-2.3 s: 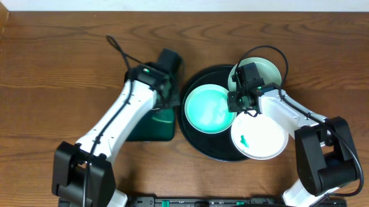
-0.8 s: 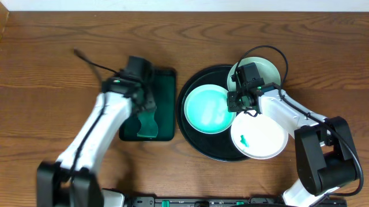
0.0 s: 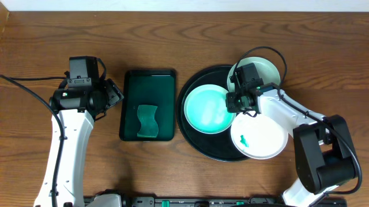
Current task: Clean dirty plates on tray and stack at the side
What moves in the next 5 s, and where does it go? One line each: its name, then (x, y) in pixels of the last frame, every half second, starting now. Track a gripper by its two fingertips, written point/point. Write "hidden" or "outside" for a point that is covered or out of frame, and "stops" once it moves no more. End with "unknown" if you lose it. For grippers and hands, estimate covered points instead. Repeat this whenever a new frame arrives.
mint green plate: (210, 109) (210, 108) (209, 108) (209, 105) (209, 100) (209, 94) (207, 87) (179, 82) (166, 79) (160, 70) (148, 63)
robot's right gripper: (229, 105)/(233, 104) (232, 105)/(232, 105) (233, 104)/(233, 104) (233, 99)/(233, 99) (233, 99)/(233, 99) (236, 88)/(236, 88) (233, 86)/(233, 86) (205, 80)/(205, 80) (190, 75)/(190, 75) (185, 62)/(185, 62) (172, 53)/(172, 53)

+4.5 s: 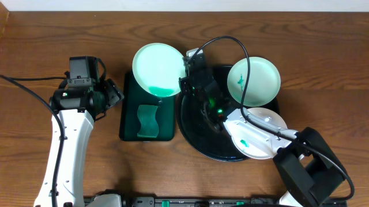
mint green plate: (160, 70) (148, 63) (141, 57) (142, 57) (144, 56) (147, 57) (152, 70) (164, 79) (207, 69) (266, 67) (325, 85)
robot's right gripper: (185, 62)/(185, 62) (172, 53)/(172, 53) (163, 51)/(163, 51) (160, 53)/(160, 53) (161, 52)/(161, 52) (165, 53)/(165, 53) (180, 68)/(180, 68) (188, 68)/(188, 68) (236, 65)/(236, 65) (298, 70)/(298, 70) (352, 99)/(352, 99)

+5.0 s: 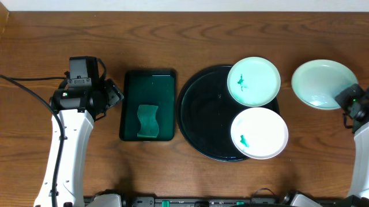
mint green plate: (325, 85) (318, 103) (315, 103) stops
robot's left gripper: (94, 107)/(114, 93) (94, 107)/(114, 93) (94, 107)/(114, 93) (94, 107)/(114, 93) (94, 107)/(114, 93) (113, 102)/(128, 93) (159, 108)/(168, 107) (168, 109)/(176, 109) (171, 106)/(178, 106) (173, 107)/(179, 107) (174, 108)/(179, 109)
robot's right gripper: (352, 99)/(352, 99) (342, 120)/(342, 120) (327, 117)/(333, 124) (299, 97)/(311, 104) (269, 116)/(281, 118) (272, 118)/(283, 119) stops

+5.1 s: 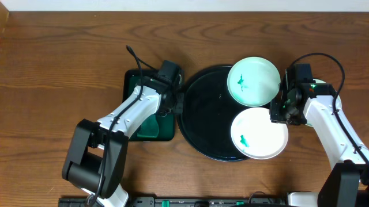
white plate with green stain: (259, 133) (259, 133) (259, 133) (259, 133) (259, 133) (259, 133) (259, 133) (259, 133) (259, 133) (259, 133) (247, 129)
robot's left gripper: (174, 108)/(179, 109) (175, 108)/(176, 108) (175, 108)/(176, 108) (176, 108)/(177, 108) (178, 109)/(179, 108) (173, 109)/(183, 108) (145, 97)/(164, 93) (130, 100)/(152, 93) stops
robot's right gripper: (273, 117)/(283, 119) (273, 117)/(283, 119) (273, 117)/(283, 119) (273, 117)/(283, 119) (273, 117)/(283, 119) (271, 116)/(284, 118) (273, 117)/(291, 120) (270, 122)/(301, 127) (279, 126)/(300, 131) (278, 141)/(293, 145) (275, 142)/(275, 142)

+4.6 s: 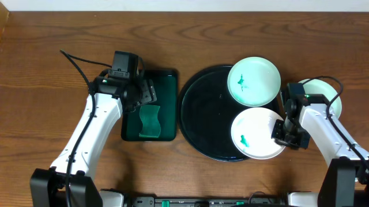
white plate with green stain: (259, 133) (243, 128) (226, 122) (215, 119) (213, 119) (212, 120) (214, 118) stops
robot's right gripper: (282, 145)/(288, 147) (266, 139)/(266, 139) (247, 125)/(247, 125) (236, 126)/(238, 127) (237, 111)/(244, 112) (232, 110)/(239, 109) (238, 112)/(238, 112) (240, 115)/(246, 115) (239, 111)/(244, 111) (238, 110)/(242, 110) (241, 113)/(241, 113)

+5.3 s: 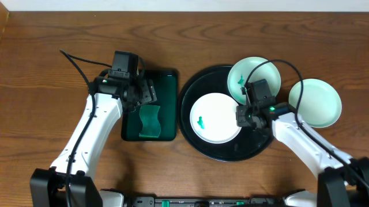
green sponge: (150, 121) (150, 121) (150, 121) (150, 121) (150, 121) (150, 121) (150, 121) (150, 121) (150, 121) (150, 118) (150, 113)
robot's left gripper: (130, 100)/(152, 93) (130, 100)/(152, 93) (130, 100)/(152, 93) (130, 100)/(152, 93) (130, 100)/(152, 93) (130, 100)/(152, 93) (130, 100)/(152, 93) (141, 112)/(156, 108) (145, 118)/(157, 115) (144, 119)/(155, 116) (150, 120)/(151, 120)

